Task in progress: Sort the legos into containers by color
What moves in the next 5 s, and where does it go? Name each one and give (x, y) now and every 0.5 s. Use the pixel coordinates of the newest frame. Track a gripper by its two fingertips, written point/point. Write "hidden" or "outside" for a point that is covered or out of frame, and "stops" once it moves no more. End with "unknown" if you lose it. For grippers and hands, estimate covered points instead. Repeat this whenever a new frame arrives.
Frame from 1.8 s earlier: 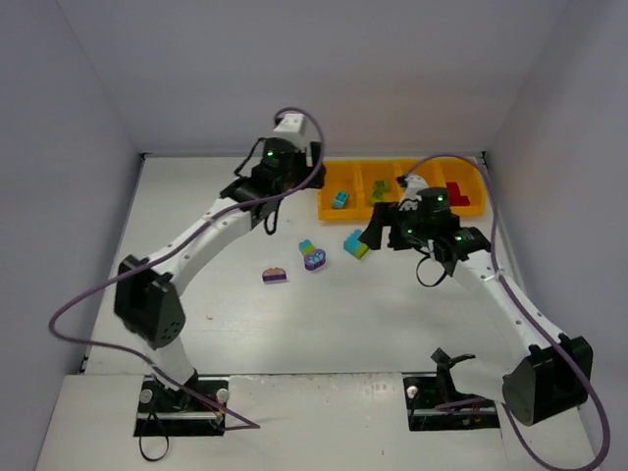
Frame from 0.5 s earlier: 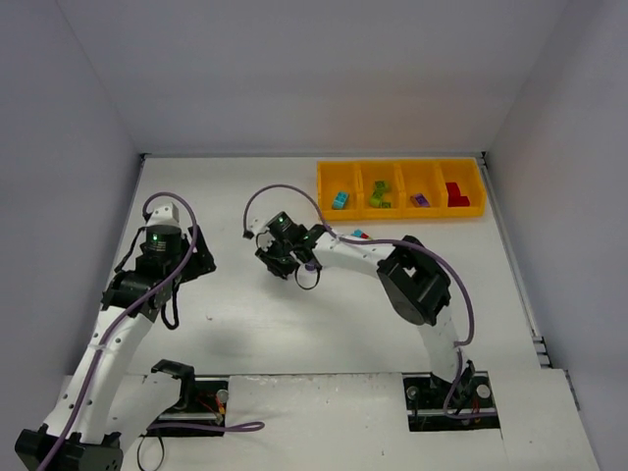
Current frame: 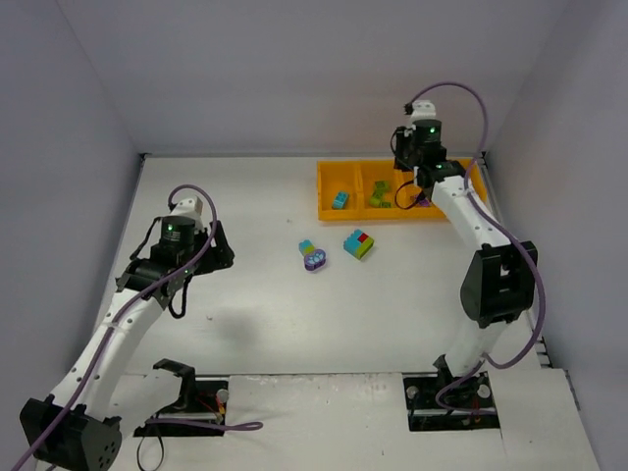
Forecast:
round purple flower brick: (315, 260) (315, 260) (315, 260) (315, 260) hidden hidden (256, 206) (261, 214) (256, 209) stops
small lime green brick: (308, 250) (308, 250) (308, 250) (308, 250) hidden hidden (261, 213) hidden (260, 213) stops
small teal brick: (305, 245) (305, 245) (305, 245) (305, 245) hidden (265, 207) (265, 218) hidden (263, 221) stops
robot's left gripper: (205, 258)/(231, 253) (236, 261)/(262, 260) (245, 253)/(271, 250) (249, 247)/(274, 243) (245, 244)/(270, 240) (248, 246)/(273, 241) (228, 232)/(253, 226) (245, 207)/(269, 206) (253, 203)/(275, 203) (247, 206)/(270, 205) (245, 213)/(267, 208)
robot's right gripper: (396, 156)/(404, 155) (414, 179)/(431, 181) (366, 184)/(398, 181) (304, 252)/(334, 237) (301, 270)/(324, 257) (304, 265)/(319, 256) (302, 265)/(323, 252) (308, 259)/(330, 246) (315, 267)/(338, 255) (316, 268)/(339, 256) (319, 270)/(342, 259)

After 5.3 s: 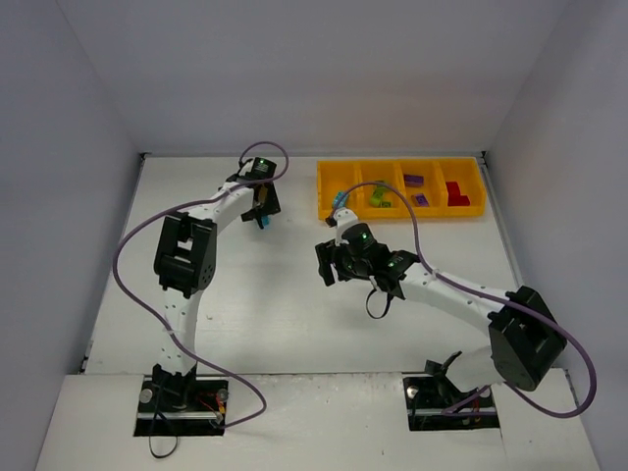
round purple flower brick: hidden hidden hidden hidden (282, 212) (287, 219) (290, 220) (300, 215) (352, 183) (419, 180) (414, 187)
small lime green brick: hidden hidden hidden hidden hidden (278, 228) (280, 230) (280, 232) (283, 239) stops
robot's left gripper: (254, 219)/(271, 215) (252, 223)/(269, 219) (256, 220)/(265, 218) (253, 218)/(262, 221) (269, 221)/(277, 229) (277, 224)/(283, 233) (279, 225)/(286, 234) (280, 225)/(286, 234) (278, 238)/(285, 247) stops
robot's right gripper: (321, 271)/(344, 260) (325, 275)/(349, 264) (326, 274)/(349, 264) (315, 237)/(338, 228) (291, 218)/(311, 211) (286, 218)/(302, 212) (285, 220)/(296, 217) (290, 218)/(297, 216) (342, 183)/(350, 184) (422, 171)/(432, 175) (413, 165)/(436, 173)

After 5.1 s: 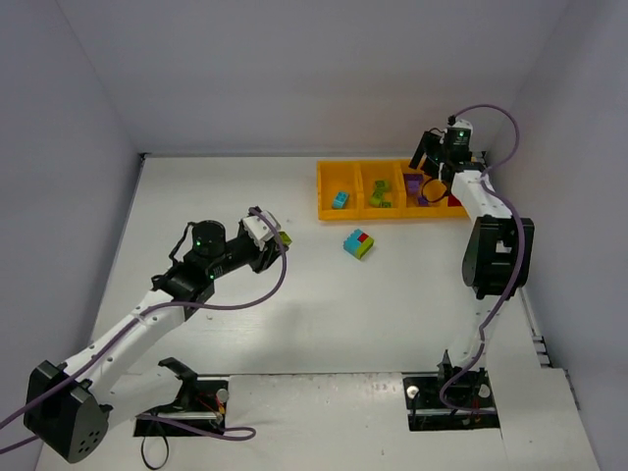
small lime green brick: (285, 238) (288, 231) (291, 224) hidden hidden hidden (306, 216) hidden hidden hidden (315, 207)
robot's left gripper: (279, 235)/(285, 243) (279, 226)/(286, 235) (285, 218)/(291, 228) (298, 217)/(304, 227) (303, 215)/(309, 225) (303, 215)/(309, 226) (292, 208)/(305, 231) (295, 212)/(307, 234) (298, 215)/(307, 231) (301, 215)/(309, 228) (304, 215)/(310, 225)
robot's right gripper: (412, 163)/(435, 172) (348, 156)/(369, 159) (311, 195)/(326, 196) (302, 211)/(316, 210) (299, 219)/(311, 217) (303, 221)/(309, 221) (304, 221)/(310, 220) (304, 221)/(310, 220) (304, 222)/(309, 220) (304, 221)/(309, 220) (310, 216)/(315, 215)

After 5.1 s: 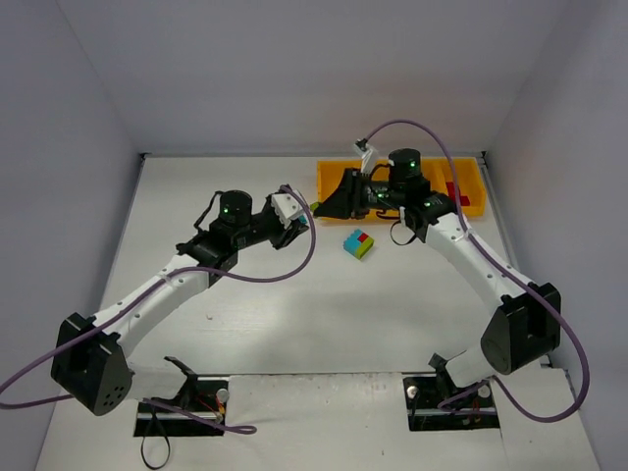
small lime green brick: (315, 207) hidden hidden (371, 201) (371, 201) (371, 201) hidden hidden (371, 201) stops
small teal brick: (302, 220) (292, 223) (292, 218) hidden hidden (332, 192) stops
teal, red and green brick stack: (358, 244) (358, 244) (358, 244) (358, 244) (358, 244) (358, 244) (358, 244) (352, 247) (346, 249) (339, 250) hidden
robot's left gripper: (300, 214)/(306, 224) (289, 221)/(295, 229) (293, 210)/(300, 217) (321, 179)/(329, 183) (330, 184)/(341, 188) (329, 179)/(348, 185) (293, 192)/(315, 198) (264, 235)/(286, 240) (262, 236)/(285, 241) stops
robot's right gripper: (316, 212)/(322, 211) (353, 176)/(361, 177) (366, 182)/(388, 188) (380, 178)/(408, 185) (381, 216)/(409, 221) (367, 229)/(395, 230) (351, 245)/(383, 240) (345, 243)/(373, 236) (332, 265)/(356, 254) (323, 266)/(352, 260) (320, 252)/(351, 255)

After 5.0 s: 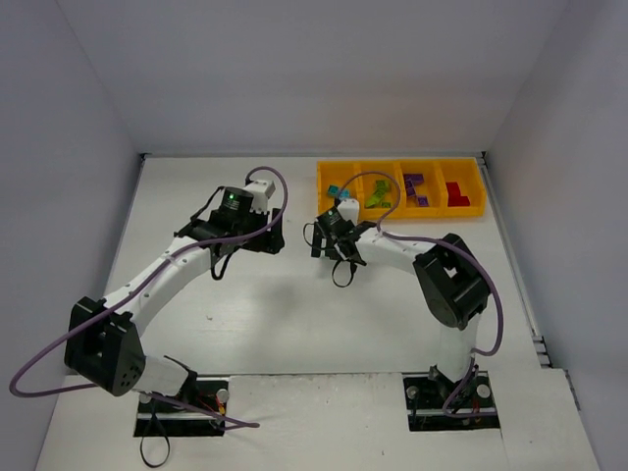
robot's left gripper: (259, 238)/(282, 243) (256, 238)/(279, 242) (257, 238)/(279, 242) (268, 227)/(289, 231) (302, 212)/(318, 214) (327, 230)/(342, 229) (335, 230)/(341, 229) (336, 230)/(342, 229) (336, 225)/(341, 224) (334, 233)/(345, 231) (335, 235)/(341, 234)
robot's right gripper: (320, 252)/(351, 255) (323, 249)/(351, 256) (327, 248)/(349, 254) (335, 262)/(357, 255) (333, 247)/(351, 227) (334, 254)/(351, 231) (336, 254)/(352, 232) (336, 253)/(353, 232) (333, 249)/(352, 231) stops

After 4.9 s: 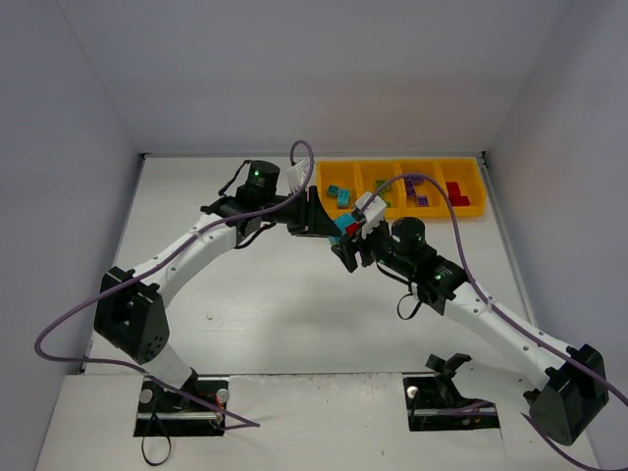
robot's left gripper: (335, 235)/(341, 235) (337, 231)/(342, 230) (336, 231)/(342, 230) (338, 229)/(343, 229) (331, 233)/(345, 231) (335, 222)/(349, 221) (341, 219)/(351, 218) (344, 229)/(352, 229) stops

